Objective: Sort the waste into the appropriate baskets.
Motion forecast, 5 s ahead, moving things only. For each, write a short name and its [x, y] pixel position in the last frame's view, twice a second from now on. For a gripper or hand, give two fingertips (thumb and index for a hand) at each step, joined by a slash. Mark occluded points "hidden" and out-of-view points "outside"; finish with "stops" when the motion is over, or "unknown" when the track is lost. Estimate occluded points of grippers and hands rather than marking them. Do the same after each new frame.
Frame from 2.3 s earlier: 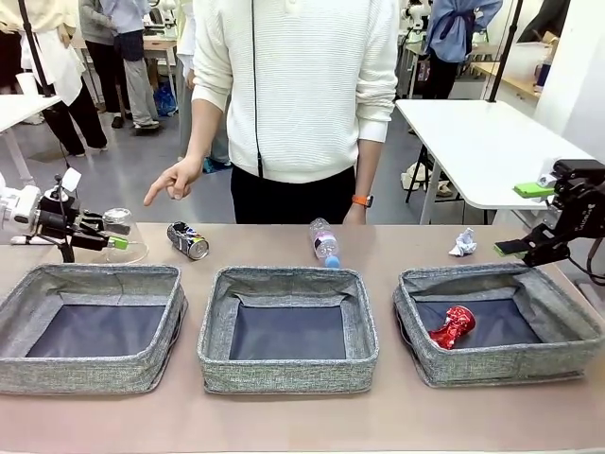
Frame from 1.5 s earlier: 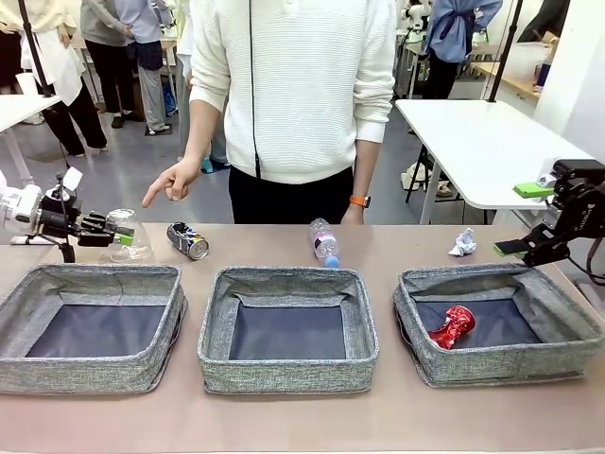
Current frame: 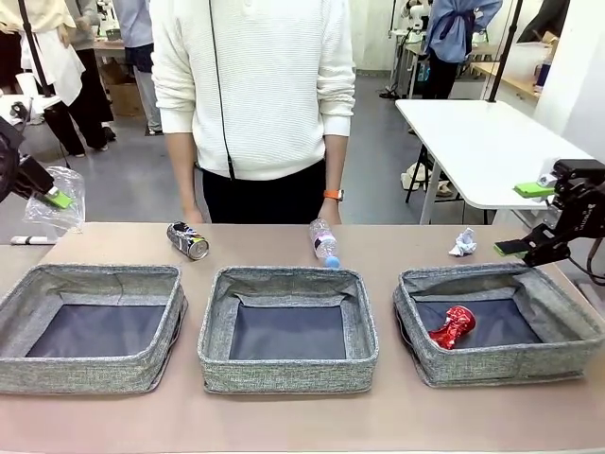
clear plastic cup: [56, 200] [83, 183] [109, 167] [136, 151] [205, 138] [236, 94] [243, 83] stops
hand on the left: [203, 228]/[196, 240] [215, 229]/[207, 241] [226, 229]/[218, 241] [237, 230]/[230, 242] [242, 230]/[235, 242] [243, 230]/[235, 242] [241, 228]/[234, 241] [242, 228]/[234, 240] [243, 228]/[235, 240] [257, 220]/[248, 234] [274, 210]/[264, 226]
hand on the right: [318, 225]/[326, 237] [327, 227]/[335, 239] [337, 228]/[344, 241] [346, 230]/[353, 242] [352, 231]/[358, 244] [350, 230]/[357, 242] [347, 228]/[353, 241] stops
robot's left gripper: [68, 207]/[63, 209] [64, 205]/[59, 207] [85, 163]/[77, 165] [160, 152]/[142, 156] [226, 144]/[200, 145] [258, 85]/[232, 89] [264, 78]/[238, 83] stops

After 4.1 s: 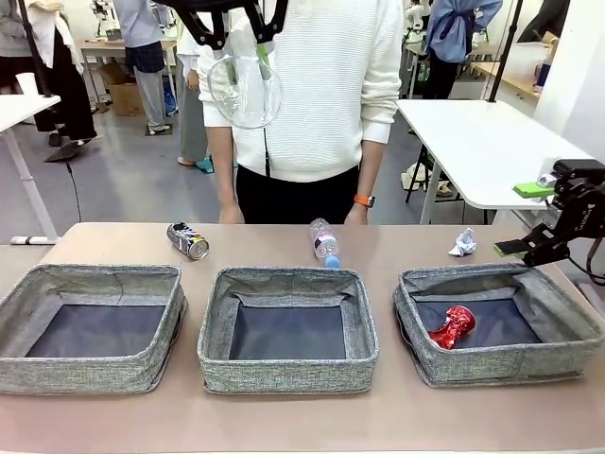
clear plastic cup: [244, 82] [244, 82] [244, 82] [247, 106] [254, 166] [262, 225] [268, 278] [274, 270] [299, 306] [310, 320] [312, 320]
hand on the left: [243, 228]/[235, 240] [260, 218]/[251, 233] [278, 208]/[267, 225] [288, 202]/[276, 220] [289, 202]/[277, 221] [289, 202]/[278, 221] [288, 201]/[278, 221] [288, 201]/[278, 221] [288, 201]/[277, 221] [270, 207]/[260, 225] [241, 218]/[232, 234]
hand on the right: [344, 227]/[352, 239] [344, 227]/[352, 239] [345, 227]/[352, 239] [345, 227]/[352, 239] [345, 227]/[352, 239] [344, 227]/[352, 239] [344, 227]/[352, 239] [344, 227]/[352, 239] [344, 227]/[352, 239] [336, 226]/[344, 239] [323, 225]/[331, 237]
robot's left gripper: [263, 79]/[237, 83] [263, 79]/[237, 83] [263, 79]/[237, 83] [263, 79]/[237, 83] [264, 79]/[237, 83] [280, 173]/[256, 177] [281, 274]/[259, 278] [296, 259]/[256, 269] [301, 252]/[248, 265] [302, 247]/[247, 262] [229, 185]/[188, 212]

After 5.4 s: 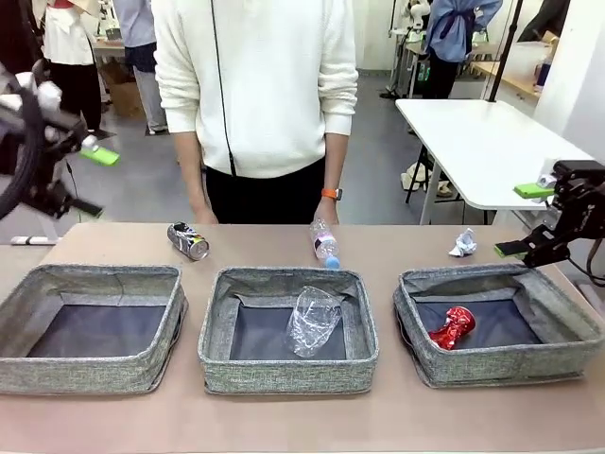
hand on the left: [217, 227]/[210, 240] [216, 228]/[209, 240] [218, 228]/[211, 240] [230, 228]/[223, 240] stops
hand on the right: [313, 224]/[321, 236] [316, 225]/[324, 238] [321, 226]/[329, 239] [329, 219]/[333, 231] [315, 185]/[314, 199] [307, 170]/[323, 199] stops
robot's left gripper: [116, 165]/[104, 209] [64, 176]/[64, 230] [81, 181]/[77, 234] stops
robot's right gripper: [500, 249]/[516, 193] [500, 249]/[516, 193] [500, 249]/[516, 193] [500, 249]/[516, 193] [500, 249]/[516, 193] [500, 249]/[516, 193] [500, 249]/[516, 193] [377, 224]/[352, 187] [342, 226]/[305, 205] [342, 226]/[305, 205] [346, 229]/[308, 211]

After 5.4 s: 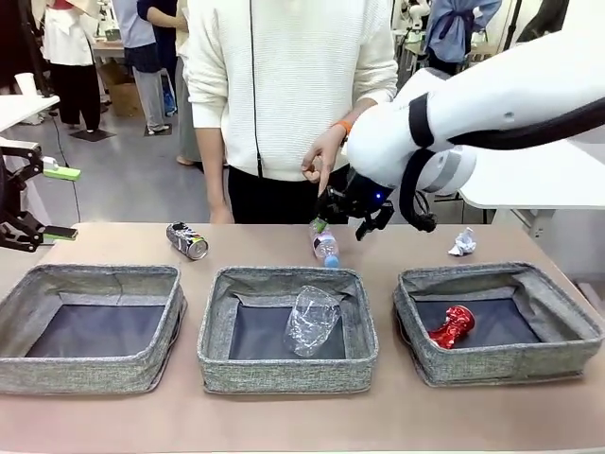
plastic bottle with blue cap: [324, 242] [325, 242] [326, 242] [325, 242] [325, 241] [326, 239] [381, 216] [405, 203] [401, 203] [334, 161] [312, 115]
hand on the left: [233, 227]/[225, 239] [233, 227]/[226, 239] [234, 227]/[227, 239] [235, 227]/[228, 239] [235, 227]/[228, 239] [234, 227]/[227, 239] [233, 227]/[226, 239] [224, 227]/[216, 240] [213, 228]/[205, 241] [214, 227]/[206, 240] [234, 227]/[226, 239]
hand on the right: [303, 170]/[320, 200] [303, 170]/[320, 201] [303, 170]/[320, 201] [303, 170]/[319, 201] [302, 170]/[319, 201] [302, 170]/[319, 201] [305, 181]/[305, 199] [319, 206]/[319, 218] [326, 226]/[335, 238] [328, 225]/[336, 238] [342, 227]/[349, 239]
robot's right gripper: [357, 238]/[320, 230] [352, 240]/[317, 237] [341, 245]/[307, 242] [329, 243]/[313, 242] [331, 242]/[316, 241] [328, 240]/[322, 239] [377, 233]/[370, 232] [413, 200]/[403, 198] [409, 203]/[398, 201] [336, 169]/[325, 168] [307, 107]/[294, 105]

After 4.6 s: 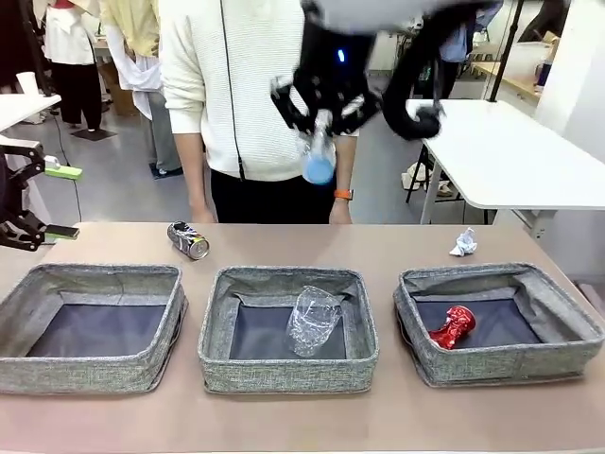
plastic bottle with blue cap: [317, 150] [311, 106] [309, 80] [309, 81] [309, 81] [309, 81] [309, 81] [309, 81] [297, 107] [253, 228] [265, 300]
hand on the left: [215, 227]/[207, 240] [239, 226]/[231, 239] [253, 226]/[245, 238] [249, 225]/[241, 238] [242, 226]/[235, 238] [240, 227]/[232, 239] [236, 227]/[229, 239] stops
hand on the right: [329, 225]/[337, 238] [345, 227]/[352, 240] [355, 228]/[361, 240] [351, 228]/[358, 240] [345, 227]/[352, 239] [319, 211]/[318, 222] [280, 198]/[285, 222] [268, 203]/[281, 236] stops
robot's right gripper: [322, 154]/[310, 153] [310, 98]/[296, 96] [315, 87]/[301, 84] [314, 86]/[300, 84] [314, 86]/[300, 84] [314, 86]/[300, 84] [314, 86]/[300, 84] [314, 86]/[300, 84] [312, 90]/[298, 88] [248, 257]/[235, 258] [270, 293]/[259, 294]

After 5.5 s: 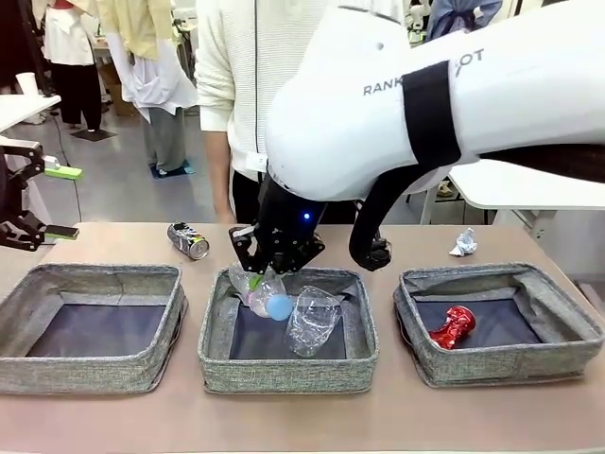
plastic bottle with blue cap: [260, 290] [265, 323] stops
hand on the left: [236, 228]/[229, 240] [236, 228]/[229, 240] [233, 227]/[226, 239] [218, 228]/[211, 240] [209, 228]/[201, 240] [208, 228]/[200, 240] [218, 228]/[211, 241] [228, 224]/[221, 237] [233, 213]/[225, 227] [238, 202]/[228, 216] [237, 196]/[219, 211]
hand on the right: outside outside outside outside [330, 225]/[337, 238] [320, 226]/[327, 238] [326, 227]/[333, 239] [333, 228]/[340, 240] [336, 228]/[343, 241] [339, 229]/[346, 241] [342, 229]/[349, 241]
robot's right gripper: [272, 287]/[244, 286] [285, 284]/[238, 283] [291, 280]/[235, 277] [283, 266]/[226, 253] [317, 165]/[274, 100] [451, 162]/[441, 84] [508, 201]/[503, 133] stops

